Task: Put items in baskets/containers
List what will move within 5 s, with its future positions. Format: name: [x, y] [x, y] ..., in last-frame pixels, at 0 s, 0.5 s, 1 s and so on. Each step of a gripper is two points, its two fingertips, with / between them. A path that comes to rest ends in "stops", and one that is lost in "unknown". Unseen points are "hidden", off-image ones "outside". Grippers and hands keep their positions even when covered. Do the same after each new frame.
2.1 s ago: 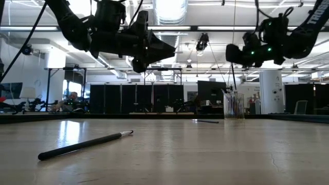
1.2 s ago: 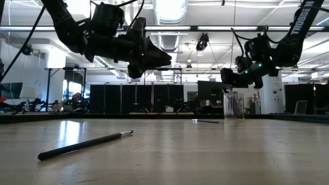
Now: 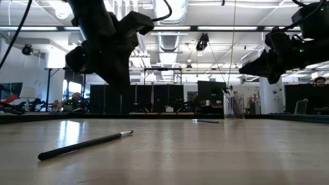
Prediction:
black makeup brush with silver ferrule: [86, 144] [86, 144] [70, 143] [62, 133] [153, 94] [180, 76] [190, 67] [197, 57] [198, 57] [213, 58] [222, 80]
robot's left gripper: [121, 91]/[125, 89] [123, 114]/[136, 114] [113, 129]/[122, 131] [103, 125]/[104, 125] [173, 72]/[173, 72] [182, 51]/[182, 51] [187, 44]/[187, 44] [192, 34]/[192, 34] [192, 34]/[192, 34] [182, 49]/[182, 44] [173, 61]/[173, 56]
robot's right gripper: [239, 71]/[239, 72] [239, 69]/[239, 69] [239, 69]/[239, 69] [239, 69]/[239, 69] [240, 71]/[240, 71] [238, 64]/[238, 64] [223, 54]/[223, 57] [198, 41]/[198, 50] [189, 41]/[189, 43] [204, 46]/[204, 46] [227, 65]/[227, 65]

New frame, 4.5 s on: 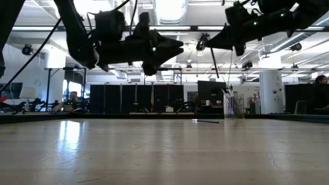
black makeup brush with silver ferrule: [214, 59] [223, 81] [231, 102] stops
black makeup brush with pointed tip: [206, 121] [206, 121] [206, 121] [206, 121] [206, 121] [206, 121] [203, 116] [169, 57] [155, 65] [132, 112] [127, 127]
robot's left gripper: [181, 50]/[181, 45] [172, 61]/[173, 56] [169, 66]/[170, 62] [161, 73]/[162, 71] [161, 73]/[161, 72] [161, 74]/[161, 72] [158, 83]/[159, 81] [160, 58]/[160, 55] [162, 48]/[162, 43] [162, 45]/[162, 44] [148, 92]/[150, 89]
robot's right gripper: [206, 46]/[206, 46] [226, 67]/[227, 67] [227, 84]/[228, 84] [220, 73]/[223, 76] [214, 108]/[220, 111] [211, 121]/[216, 122] [211, 121]/[212, 121] [171, 54]/[172, 54] [164, 45]/[164, 45] [164, 46]/[164, 46] [190, 88]/[191, 90]

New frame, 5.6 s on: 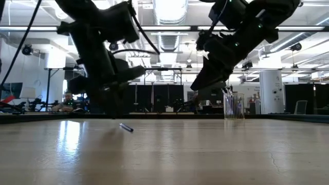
black makeup brush with pointed tip: [126, 127] [126, 127] [105, 126] [105, 125] [115, 126] [116, 126] [117, 116] [138, 91] [172, 89] [171, 122] [218, 133]
robot's left gripper: [114, 115]/[120, 114] [116, 122]/[123, 121] [109, 139]/[110, 139] [123, 103]/[123, 103] [127, 108]/[130, 107] [133, 127]/[139, 127] [131, 125]/[132, 125] [161, 59]/[161, 59] [173, 22]/[173, 22] [170, 40]/[170, 40] [146, 85]/[146, 85]
robot's right gripper: [192, 89]/[193, 90] [196, 94]/[197, 94] [194, 92]/[195, 93] [194, 92]/[195, 92] [194, 91]/[194, 92] [194, 91]/[194, 92] [195, 93]/[196, 93] [186, 67]/[185, 69] [175, 30]/[175, 39] [181, 62]/[181, 65] [221, 101]/[214, 103]

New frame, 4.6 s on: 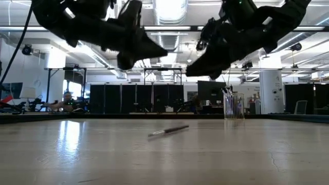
black makeup brush with pointed tip: [169, 131] [230, 134] [259, 135] [270, 137] [294, 138] [301, 138] [299, 139] [262, 120] [210, 69] [172, 20] [162, 23]
robot's left gripper: [165, 53]/[165, 53] [144, 87]/[144, 87] [142, 87]/[142, 87] [142, 87]/[142, 87] [139, 91]/[139, 91] [135, 95]/[135, 95] [135, 96]/[135, 96] [138, 89]/[139, 86] [145, 44]/[146, 38] [155, 24]/[155, 18] [161, 15]/[161, 10]
robot's right gripper: [186, 71]/[186, 74] [231, 109]/[221, 109] [246, 136]/[236, 135] [239, 111]/[232, 113] [306, 133]/[285, 133] [299, 117]/[281, 118] outside/[311, 139] [309, 139]/[308, 139] [220, 76]/[220, 76] [177, 35]/[177, 35] [158, 29]/[158, 29]

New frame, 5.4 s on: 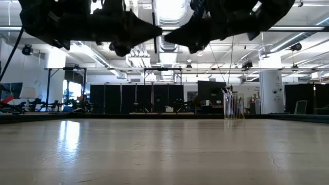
black makeup brush with pointed tip: [154, 25] [161, 28] [167, 32] [177, 40] [203, 67] [229, 93] [234, 101] stops
robot's left gripper: [160, 32]/[161, 31] [163, 43]/[163, 43] [163, 46]/[163, 46] [158, 48]/[159, 46] [147, 48]/[147, 48] [146, 51]/[146, 51] [145, 54]/[145, 54] [145, 56]/[145, 56] [143, 61]/[143, 61] stops
robot's right gripper: [165, 38]/[165, 39] [164, 14]/[164, 23] [156, 19]/[156, 19] [177, 21]/[177, 21] [219, 53]/[219, 53] [227, 82]/[227, 82] [230, 87]/[232, 87] [239, 78]/[239, 78] [292, 87]/[292, 87] outside outside

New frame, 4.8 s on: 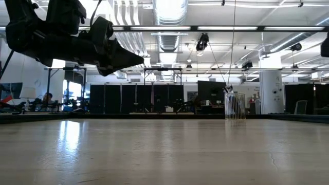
slim black makeup brush: hidden hidden hidden hidden [284, 83] [225, 71] [224, 63] [225, 59] [229, 62] [234, 62] [238, 62]
robot's right gripper: outside outside outside outside [257, 73]/[257, 73] [205, 53]/[205, 53] [215, 42]/[215, 42] [222, 47]/[222, 47] [227, 49]/[227, 49] [235, 53]/[235, 53] [238, 50]/[238, 50]

